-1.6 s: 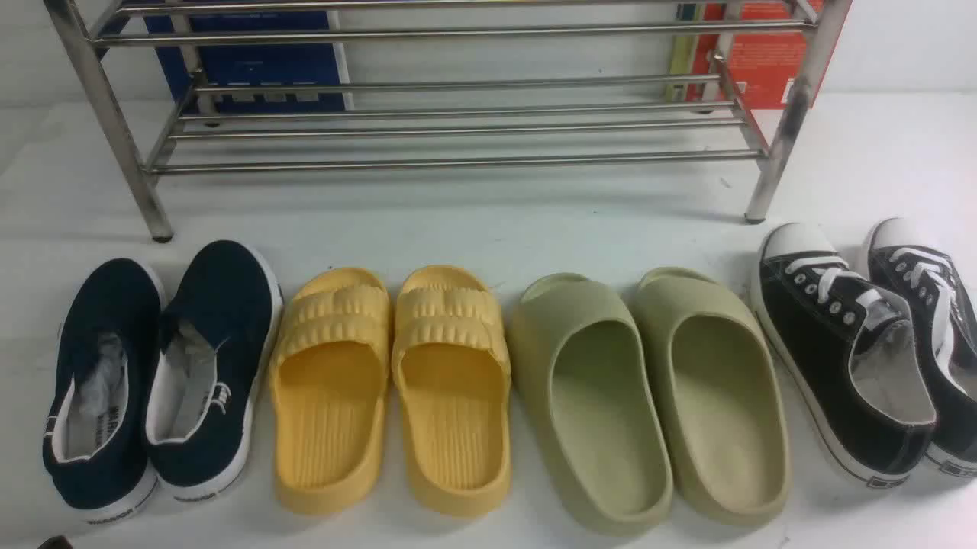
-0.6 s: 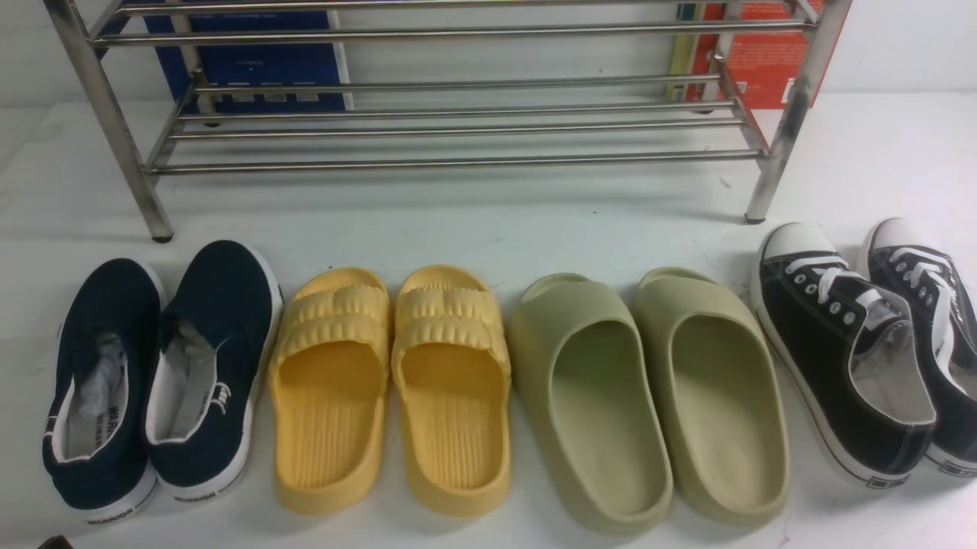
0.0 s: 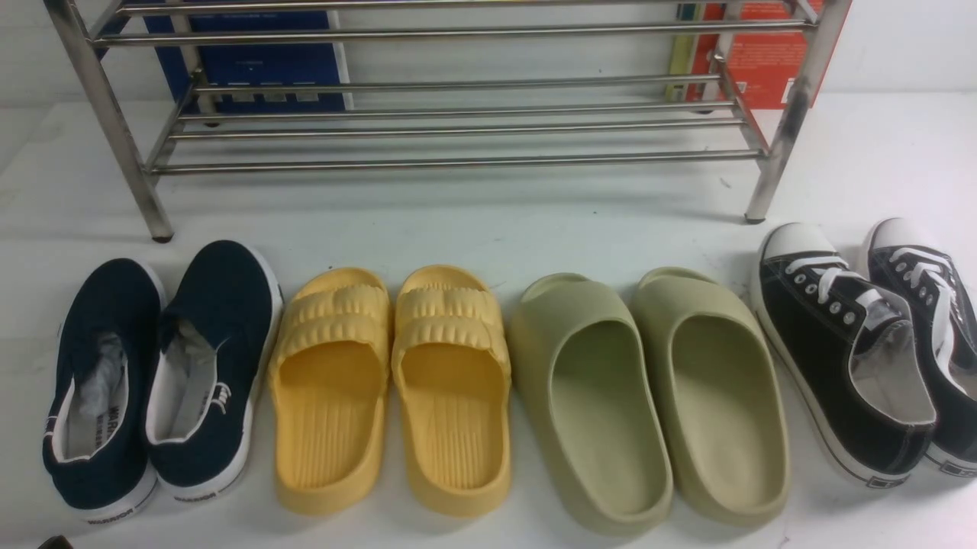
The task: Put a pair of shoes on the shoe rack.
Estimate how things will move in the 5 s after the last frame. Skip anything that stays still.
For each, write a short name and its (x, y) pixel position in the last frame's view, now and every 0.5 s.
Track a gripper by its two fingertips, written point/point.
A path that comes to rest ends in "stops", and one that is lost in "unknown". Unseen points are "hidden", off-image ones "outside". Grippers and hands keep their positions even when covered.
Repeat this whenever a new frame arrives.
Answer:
black lace-up sneaker: (843, 354) (843, 354) (843, 354) (843, 354) (843, 354) (843, 354) (841, 354) (814, 305) (744, 234) (674, 163) (627, 117)
robot's right gripper: outside outside outside outside (854, 395)/(893, 383) (824, 419)/(866, 404) (836, 428)/(840, 427) (799, 391)/(803, 389) (626, 289)/(630, 287) (599, 204)/(603, 203) (590, 167)/(594, 166)

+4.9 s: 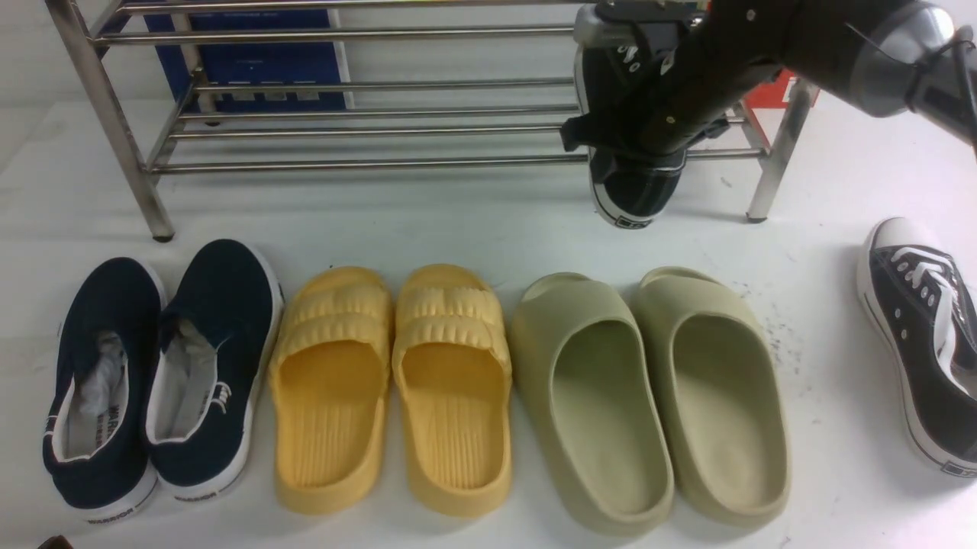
black lace-up sneaker: (629, 117) (620, 116) (610, 115) (603, 114) (602, 113) (601, 112) (595, 111) (571, 111) (562, 119) stops
robot's right gripper: (599, 168)/(603, 168) (580, 182)/(584, 182) (574, 158)/(578, 158) (566, 160)/(570, 160) (561, 160)/(565, 160) (558, 165)/(564, 165) (558, 141)/(581, 137) (540, 163)/(547, 160) (532, 145)/(550, 137) (537, 128)/(568, 114) (593, 205)/(595, 205)

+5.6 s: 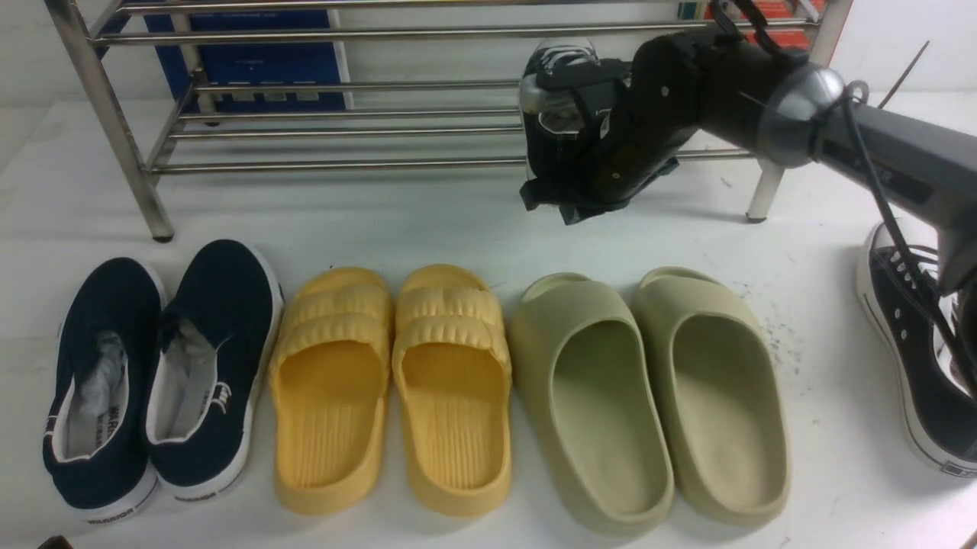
black lace-up sneaker: (933, 346) (933, 346) (933, 346) (933, 346) (937, 354) (947, 374) (838, 280) (729, 186) (678, 137) (666, 119) (664, 117)
robot's right gripper: (571, 213)/(573, 212) (588, 209)/(591, 208) (824, 240)/(829, 238) (949, 385)/outside (922, 411)/(953, 408) (929, 430)/(935, 429) (750, 306)/(755, 304) (671, 224)/(675, 222) (657, 177)/(662, 176) (643, 159)/(647, 158) (640, 143)/(646, 142)

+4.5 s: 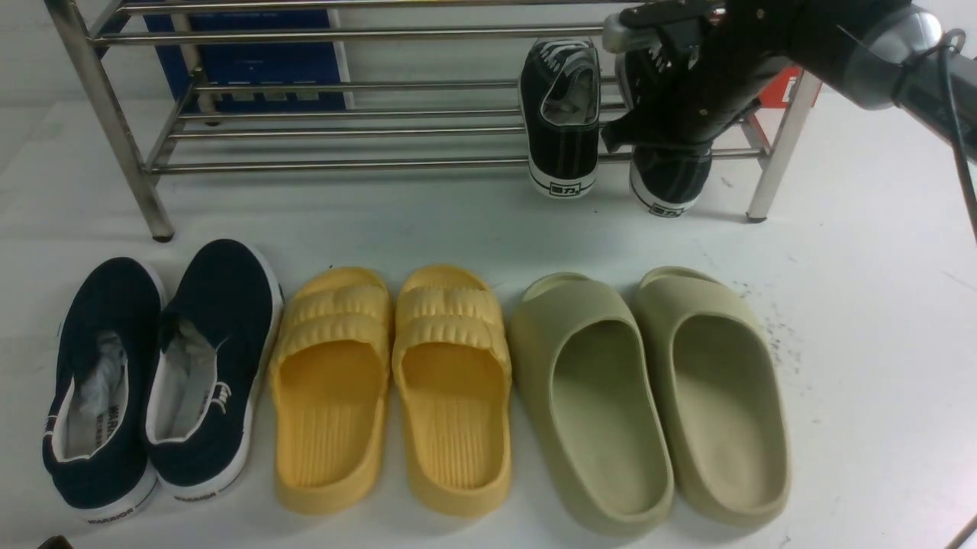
robot's right gripper: (643, 159)/(647, 158) (640, 143)/(646, 142) (632, 141)/(652, 135) (639, 134)/(669, 126) (666, 88)/(681, 86) (681, 240)/(685, 239) (678, 205)/(681, 204) (758, 203)/(762, 202) outside outside outside

